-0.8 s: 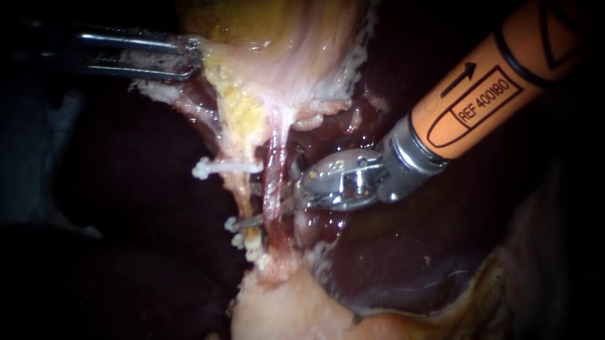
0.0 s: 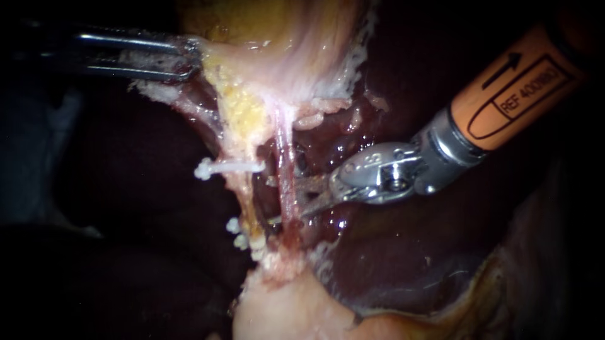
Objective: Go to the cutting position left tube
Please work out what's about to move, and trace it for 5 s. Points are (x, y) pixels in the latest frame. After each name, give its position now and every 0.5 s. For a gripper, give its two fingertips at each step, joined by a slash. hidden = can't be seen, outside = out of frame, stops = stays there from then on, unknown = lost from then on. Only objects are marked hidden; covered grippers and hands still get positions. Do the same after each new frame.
yellowish tube with white clips: (244, 189) (243, 189) (243, 189) (243, 189) (242, 188) (241, 187) (242, 189) (240, 192) (238, 194) (233, 202) (226, 204)
right gripper: (267, 181)/(268, 223) (287, 184)/(291, 231) (308, 187)/(315, 239) (285, 192)/(291, 244) (274, 185)/(279, 234) (262, 182)/(264, 229) (248, 190)/(244, 237) (223, 193)/(222, 241) (199, 195)/(199, 246) (182, 202)/(182, 255) (171, 202)/(170, 254)

